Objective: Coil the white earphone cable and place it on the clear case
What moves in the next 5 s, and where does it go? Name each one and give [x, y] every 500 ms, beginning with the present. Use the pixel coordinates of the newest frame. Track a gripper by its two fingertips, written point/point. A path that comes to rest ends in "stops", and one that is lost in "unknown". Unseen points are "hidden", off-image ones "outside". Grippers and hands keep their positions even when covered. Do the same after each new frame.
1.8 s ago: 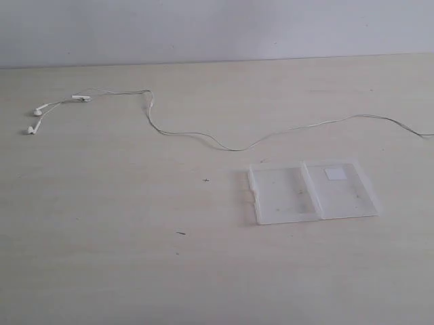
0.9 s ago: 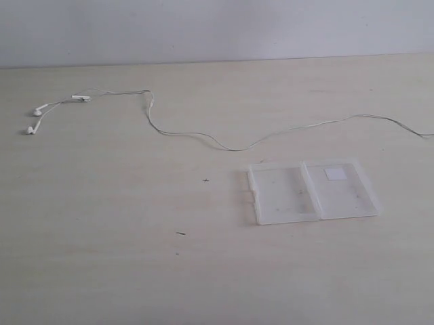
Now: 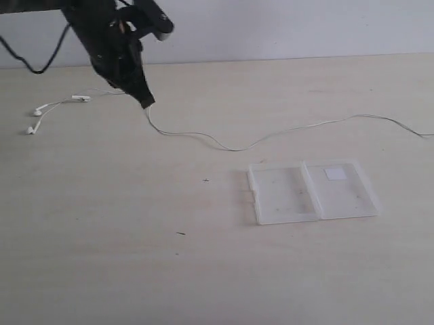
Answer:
white earphone cable: [210, 127] [210, 127] [210, 127] [210, 126] [211, 122] [203, 109] [183, 85] [177, 85] [191, 89] [231, 108] [176, 112]
robot's left gripper: [130, 87]/[130, 87] [197, 109]/[197, 129] [217, 121]/[216, 142] [213, 127]/[211, 147] [209, 137]/[209, 138] [214, 81]/[214, 82] outside outside outside outside outside

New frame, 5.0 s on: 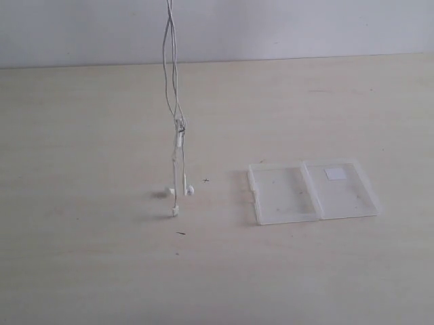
white earphone cable: [176, 112] [205, 104] [194, 113] [172, 102] [200, 114] [193, 105] [193, 108] [199, 111] [198, 106] stops
robot's right gripper: outside outside outside outside [235, 37]/[252, 26] [126, 73]/[154, 46] [141, 50]/[172, 30] [149, 59]/[170, 45] [149, 64]/[169, 50] [159, 52]/[177, 44] [170, 49]/[170, 49]

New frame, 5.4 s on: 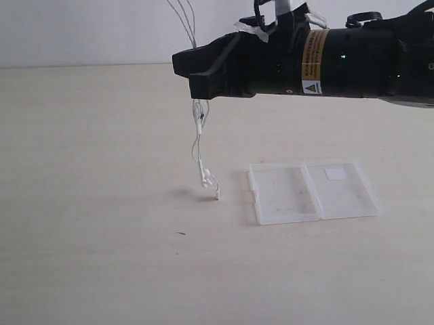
white earphone cable: [198, 105] [227, 81] [264, 77] [257, 72] [249, 76] [211, 91] [210, 91] [209, 91] [211, 84] [208, 82] [203, 81]
robot's left gripper: outside outside outside outside outside [103, 3]/[115, 16] [149, 30]/[159, 48] [160, 35]/[180, 61] [198, 60]/[218, 90] [194, 57]/[218, 84] [207, 63]/[234, 95]
robot's right gripper: [171, 63]/[172, 63] [222, 18]/[222, 18] outside outside outside outside outside outside outside outside outside

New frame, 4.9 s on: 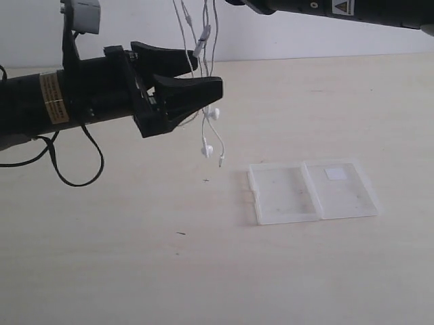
white earphone cable: [203, 81] [199, 81] [204, 80] [206, 78] [208, 77] [209, 73] [201, 58] [196, 55] [186, 60] [222, 73] [297, 93]
robot's left gripper: [201, 59]/[227, 89] [208, 67]/[232, 93] [212, 69]/[226, 84] [213, 69]/[223, 80] [214, 83]/[215, 84] [210, 66]/[211, 67] [202, 36]/[203, 37] [190, 28]/[191, 28] [180, 40]/[182, 40] [186, 67]/[187, 67] [289, 92]/[291, 93]
robot's right gripper: outside outside outside outside outside [261, 7]/[262, 7] [251, 27]/[252, 27] [230, 34]/[263, 33] [212, 51]/[248, 49] [263, 12]/[305, 13] [394, 26]/[394, 26]

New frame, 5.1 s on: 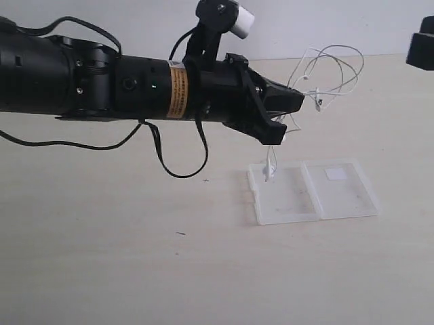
white earphone cable: [312, 97] [319, 129] [347, 147] [349, 160] [341, 171] [332, 178] [329, 179] [324, 180] [320, 181] [316, 184] [315, 183]
robot's left gripper: [300, 101]/[301, 103] [312, 127]/[313, 128] [335, 151]/[336, 152] [336, 162]/[336, 163] [325, 170]/[325, 172] [318, 179]/[319, 180] [316, 181]/[316, 182] [307, 185]/[307, 187] [305, 186]/[306, 187] [300, 174]/[312, 201] [300, 167]/[315, 199]
robot's right gripper: [417, 28]/[418, 28] [427, 66]/[427, 66] [429, 64]/[430, 64] [429, 64]/[430, 64] [430, 64]/[430, 64] [430, 65]/[430, 65] [430, 65]/[430, 65] [430, 65]/[430, 65] [430, 65]/[430, 65] [430, 65]/[430, 65] [433, 66]/[433, 66]

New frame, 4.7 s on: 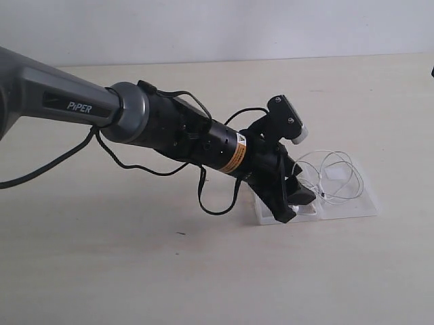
robot's left gripper: [299, 173]/[313, 201] [301, 158]/[319, 196] [291, 129]/[314, 160] [291, 124]/[292, 125] [155, 126]/[155, 126] outside outside outside outside outside outside

